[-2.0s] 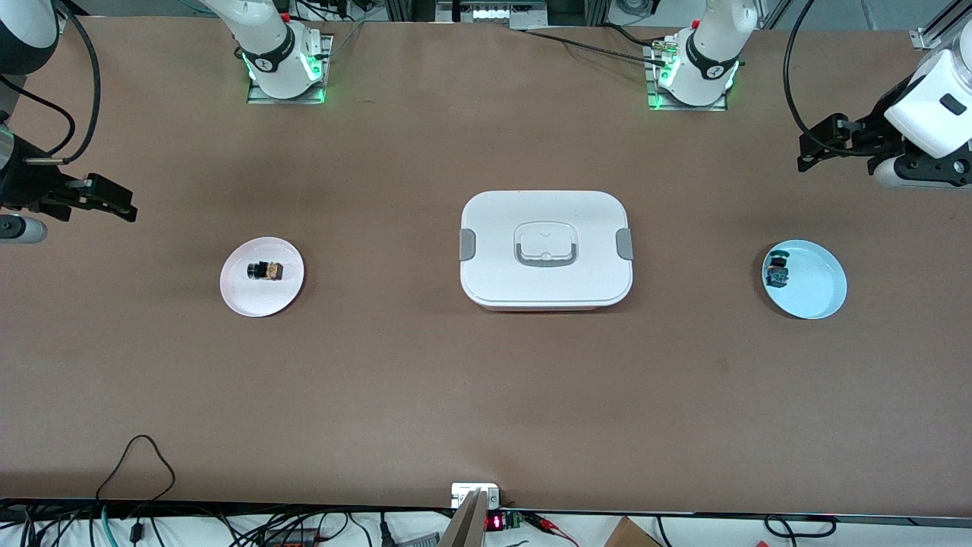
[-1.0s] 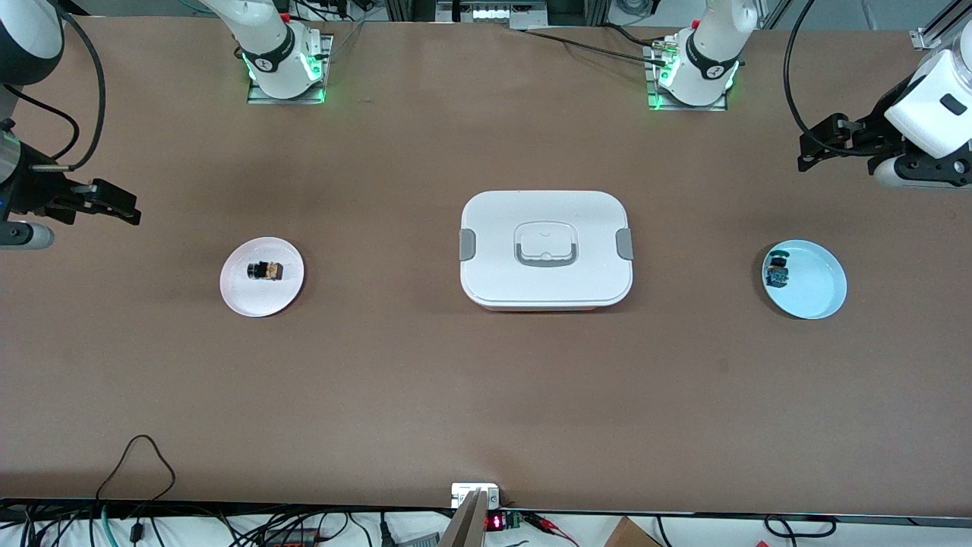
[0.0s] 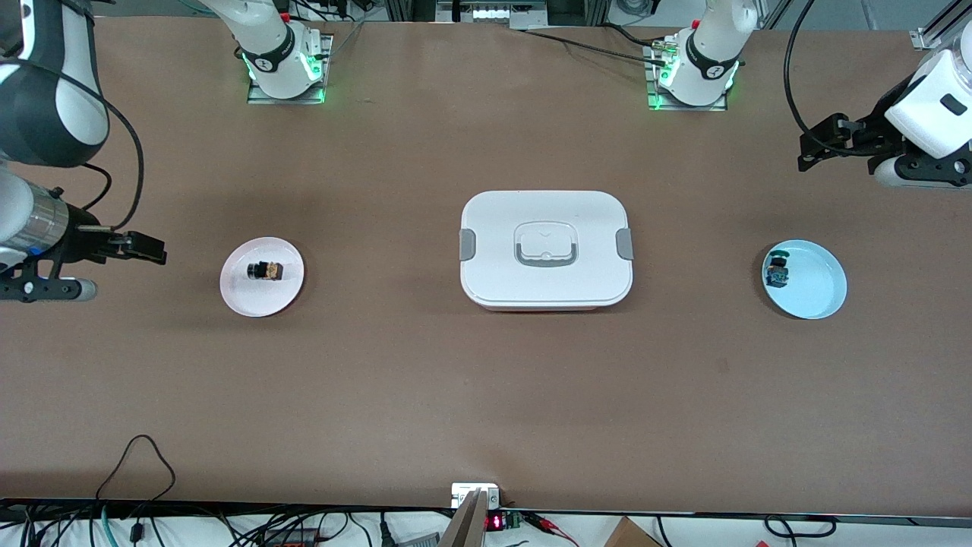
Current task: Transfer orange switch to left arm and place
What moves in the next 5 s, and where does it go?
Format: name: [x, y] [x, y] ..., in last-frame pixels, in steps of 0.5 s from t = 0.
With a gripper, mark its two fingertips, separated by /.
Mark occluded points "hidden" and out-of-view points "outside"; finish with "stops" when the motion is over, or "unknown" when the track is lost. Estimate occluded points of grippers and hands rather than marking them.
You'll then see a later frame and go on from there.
robot's right gripper: [107, 257]/[161, 258] [139, 280]/[189, 281] [182, 285]/[229, 283] [214, 278]/[257, 275] [226, 275]/[267, 272] [232, 277]/[273, 274] [239, 276]/[278, 273] [242, 274]/[281, 271] [248, 273]/[287, 269] [251, 273]/[280, 271] [241, 282]/[271, 278]

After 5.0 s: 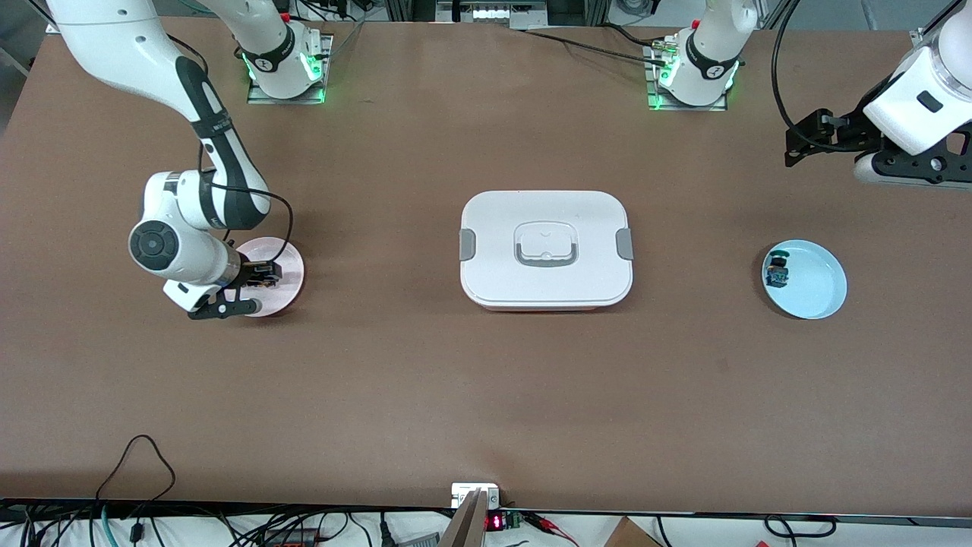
orange and black switch: [261, 273] [246, 280] [267, 278] [321, 263] [386, 245] [453, 237] [504, 221] [545, 214] [572, 213] stops
robot's left gripper: [790, 161]/[853, 166] [790, 161]/[853, 166] [790, 161]/[853, 166] [790, 161]/[853, 166] [790, 170]/[853, 174] [804, 189]/[865, 191] [769, 151]/[813, 164] [705, 156]/[708, 171] [607, 185]/[610, 192] [592, 191]/[597, 197] [579, 196]/[584, 205]
robot's right gripper: [243, 281]/[273, 278] [213, 291]/[247, 285] [250, 300]/[282, 284] [317, 281]/[341, 249] [385, 268]/[395, 226] [460, 263]/[465, 216] [511, 246]/[512, 199] [555, 238]/[556, 191] [585, 232]/[587, 185] stops

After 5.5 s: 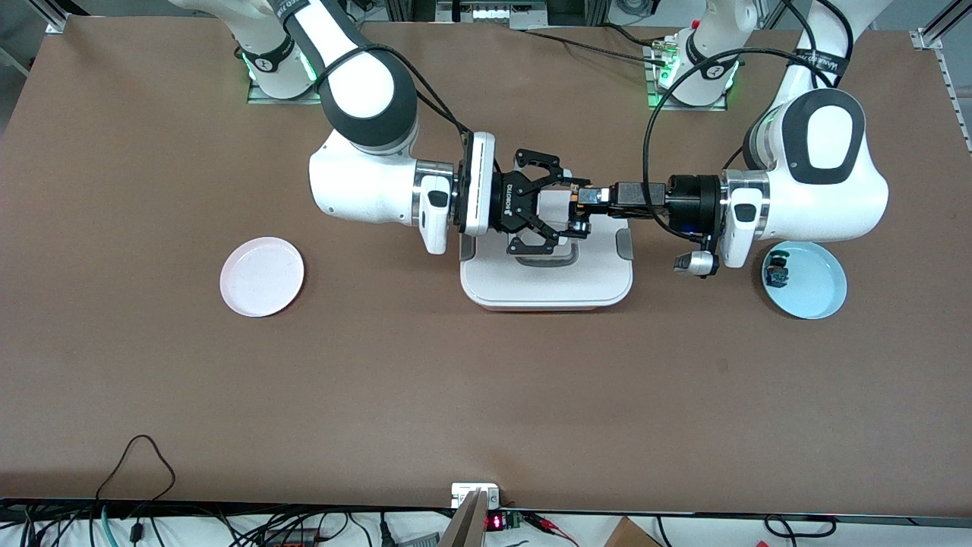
orange and black switch: [580, 211] [578, 214] [579, 214] [581, 214] [621, 208] [732, 203] [787, 223] [825, 240] [821, 253] [816, 267] [817, 272]
robot's left gripper: [580, 196]/[582, 205] [574, 198]/[575, 204] [574, 199]/[575, 205] [577, 200]/[578, 206] [619, 194]/[621, 201] [730, 189]/[740, 196] [813, 195]/[833, 199] [818, 237]/[838, 241] [817, 252]/[835, 257] [808, 263]/[826, 266] [808, 270]/[826, 270]
robot's right gripper: [586, 233]/[589, 187] [583, 237]/[587, 190] [583, 237]/[587, 191] [580, 242]/[586, 179] [562, 255]/[568, 190] [479, 279]/[478, 213] [414, 290]/[411, 226] [362, 285]/[364, 229] [325, 275]/[341, 237] [283, 261]/[316, 244] [185, 252]/[238, 246]

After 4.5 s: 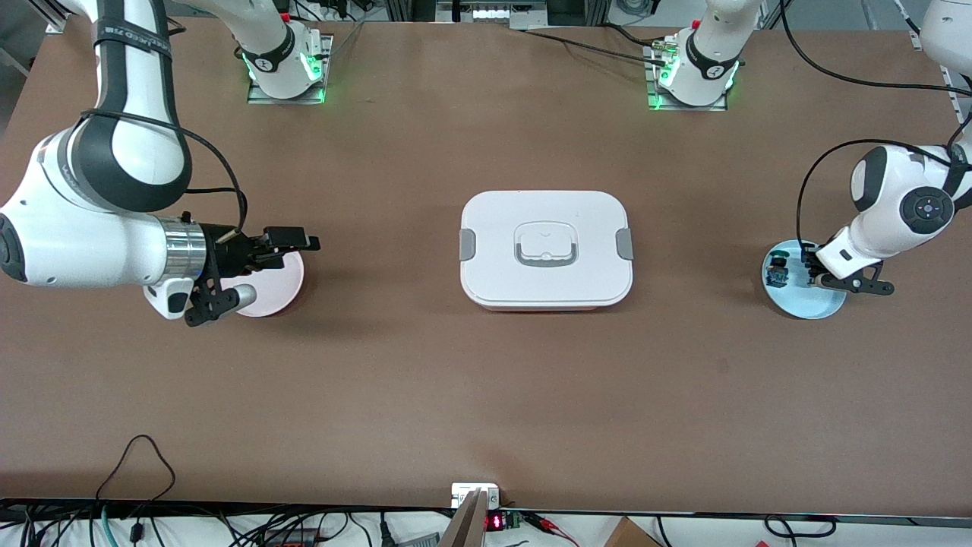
robot's left gripper: [808, 263]/[826, 266] [808, 270]/[826, 270] [815, 271]/[834, 272] [809, 271]/[838, 273] [827, 280]/[876, 283] [825, 255]/[880, 260] [786, 236]/[849, 248] [780, 212]/[845, 220] [812, 202]/[870, 206] stops
robot's right gripper: [281, 261]/[315, 244] [181, 252]/[234, 247] [73, 255]/[132, 256] [87, 236]/[146, 236] [91, 227]/[148, 230] [89, 232]/[147, 233] [88, 235]/[146, 235] [87, 237]/[145, 236] stops

